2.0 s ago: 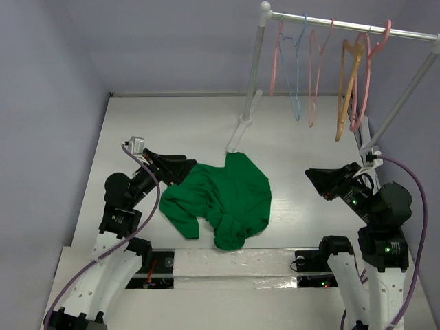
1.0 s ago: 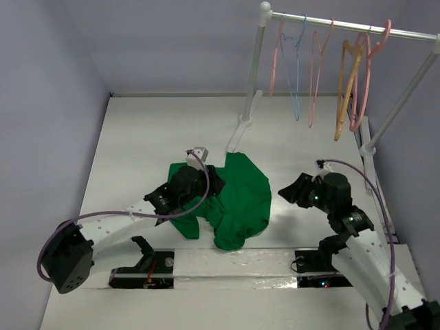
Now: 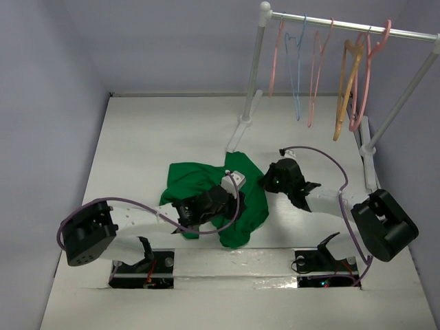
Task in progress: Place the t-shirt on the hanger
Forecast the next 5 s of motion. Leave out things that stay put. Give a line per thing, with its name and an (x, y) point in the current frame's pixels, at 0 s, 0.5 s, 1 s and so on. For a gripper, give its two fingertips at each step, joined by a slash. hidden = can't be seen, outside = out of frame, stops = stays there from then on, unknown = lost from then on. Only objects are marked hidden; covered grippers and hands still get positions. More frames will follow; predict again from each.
robot's left gripper: (237, 201)/(243, 206) (247, 192)/(254, 197) (251, 192)/(257, 197) (257, 192)/(259, 194) (259, 190)/(259, 190) (247, 176)/(247, 176) (242, 172)/(242, 172) (244, 159)/(244, 159) (252, 173)/(261, 177) (255, 175)/(265, 181) (256, 179)/(257, 179)
robot's right gripper: (260, 180)/(260, 180) (252, 164)/(262, 165) (271, 189)/(273, 189) (269, 199)/(276, 202) (263, 203)/(272, 205) (266, 202)/(266, 202) (266, 174)/(266, 174) (267, 177)/(280, 176) (276, 174)/(277, 174) (284, 177)/(285, 177) (282, 178)/(287, 178)

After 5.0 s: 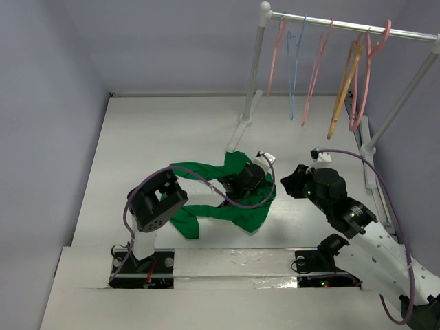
thick pink plastic hanger: (364, 77) (365, 80) (364, 77) (365, 79) (362, 72) (362, 79) (363, 76) (371, 69) (356, 115) (324, 157) (295, 192)
robot's left gripper: (256, 179)/(257, 179) (260, 171)/(260, 171) (256, 171)/(256, 171) (255, 171)/(255, 171) (256, 171)/(256, 171) (256, 171)/(256, 171) (256, 171)/(256, 171) (256, 171)/(256, 171) (256, 171)/(256, 171) (253, 167)/(253, 167) (250, 158)/(250, 158)
robot's right gripper: (282, 178)/(287, 178) (273, 176)/(286, 174) (315, 100)/(319, 100) (373, 66)/(392, 74) (368, 69)/(382, 74) (367, 69)/(375, 72) (369, 70)/(370, 71) (380, 63)/(381, 64) (367, 106)/(368, 107) (321, 164)/(322, 165) (302, 186)/(303, 186)

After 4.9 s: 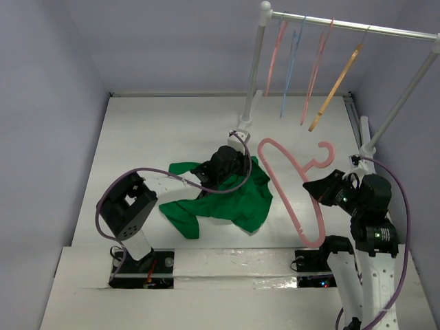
green t-shirt: (219, 192) (219, 190) (219, 189) (218, 188) (217, 187) (216, 184) (215, 181) (215, 181) (216, 181) (213, 183) (210, 180)
thick pink plastic hanger: (296, 190) (293, 200) (292, 201) (291, 197) (288, 195) (284, 196) (284, 186) (284, 188) (284, 183) (255, 180) (246, 178)
robot's left gripper: (249, 160)/(249, 160) (248, 149)/(248, 149) (251, 148)/(251, 148) (260, 154)/(260, 154) (251, 145)/(251, 145) (249, 136)/(249, 136) (245, 136)/(245, 136) (239, 131)/(239, 131) (249, 140)/(249, 140) (249, 145)/(249, 145) (225, 136)/(225, 136)
robot's right gripper: (304, 182)/(305, 182) (300, 193)/(301, 193) (300, 193)/(301, 193) (296, 188)/(297, 188) (295, 188)/(296, 188) (290, 194)/(291, 193) (294, 179)/(295, 179) (298, 183)/(299, 182) (296, 176)/(296, 176) (263, 175)/(264, 174) (252, 173)/(254, 173)

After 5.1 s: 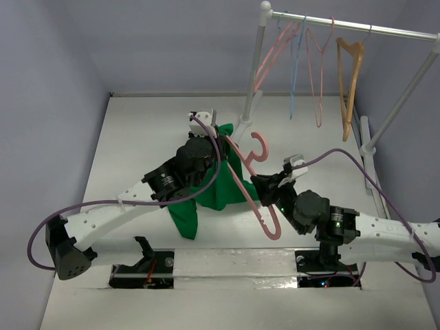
green t-shirt: (210, 179) (210, 167) (214, 153) (218, 147) (215, 156) (212, 157) (210, 156) (209, 156) stops
thick pink plastic hanger: (246, 177) (239, 159) (233, 138) (236, 130) (230, 144) (224, 144) (222, 142) (218, 142) (214, 141) (212, 143) (210, 141)
robot's left gripper: (223, 135)/(223, 135) (230, 140)/(230, 140) (224, 147)/(232, 148) (214, 142)/(232, 144) (209, 111)/(228, 107) (220, 122)/(236, 117) (216, 123)/(230, 117) (219, 119)/(223, 116) (217, 121)/(219, 120) (215, 126)/(217, 125) (213, 125)/(214, 124)
robot's right gripper: (253, 174)/(254, 173) (247, 157)/(249, 156) (236, 142)/(238, 142) (245, 136)/(247, 136) (241, 149)/(242, 149) (234, 149)/(235, 148) (232, 146)/(233, 146) (226, 147)/(228, 146) (223, 150)/(224, 149) (227, 155)/(235, 151) (242, 166)/(243, 166)

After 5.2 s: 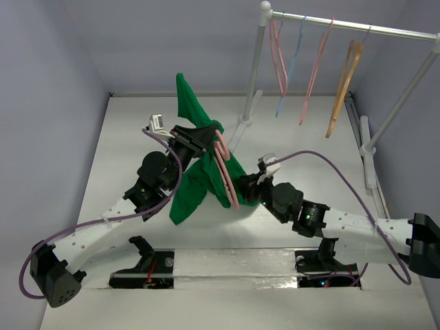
green t-shirt: (206, 154) (204, 153) (203, 152) (202, 150) (202, 149) (201, 145) (199, 137) (200, 135) (202, 150) (204, 157) (205, 157)
thick pink plastic hanger: (209, 141) (208, 141) (205, 140) (204, 137) (205, 135) (203, 129) (202, 118) (203, 112) (199, 128) (200, 135) (200, 135)
robot's left gripper: (214, 125)/(215, 125) (211, 125)/(212, 124) (208, 125)/(209, 124) (207, 121)/(208, 121) (208, 119)/(209, 118) (208, 120)/(209, 119) (205, 95)/(206, 94) (206, 89)/(208, 89) (205, 114)/(206, 114) (203, 117)/(203, 117) (205, 119)/(205, 119)
robot's right gripper: (236, 177)/(240, 175) (228, 183)/(236, 179) (233, 180)/(233, 180) (241, 184)/(241, 184) (228, 180)/(238, 174) (227, 175)/(227, 175) (231, 187)/(231, 187) (236, 199)/(236, 199) (227, 207)/(236, 200) (228, 201)/(236, 195) (228, 198)/(228, 198)

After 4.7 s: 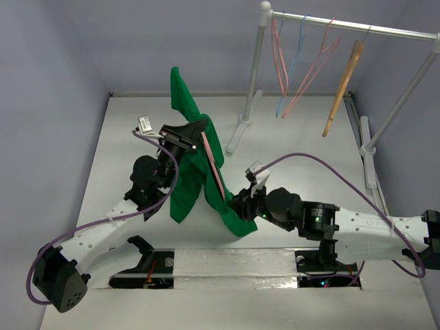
green t-shirt: (204, 158) (205, 157) (205, 167) stops
thick pink plastic hanger: (200, 136) (200, 134) (203, 135) (204, 140) (204, 142) stops
robot's left gripper: (204, 119)/(204, 118) (204, 119)/(205, 119) (208, 122)/(209, 121) (208, 126)/(209, 125) (209, 127)/(210, 126) (211, 128)/(211, 127) (211, 131)/(212, 131) (210, 130)/(211, 130) (210, 128)/(211, 127) stops
robot's right gripper: (228, 200)/(233, 196) (229, 198)/(229, 198) (222, 191)/(222, 191) (223, 197)/(239, 184) (234, 196)/(239, 193) (235, 185)/(235, 185) (232, 182)/(241, 176) (238, 205)/(249, 194) (233, 214)/(241, 203) (233, 208)/(235, 205) (232, 194)/(236, 191)

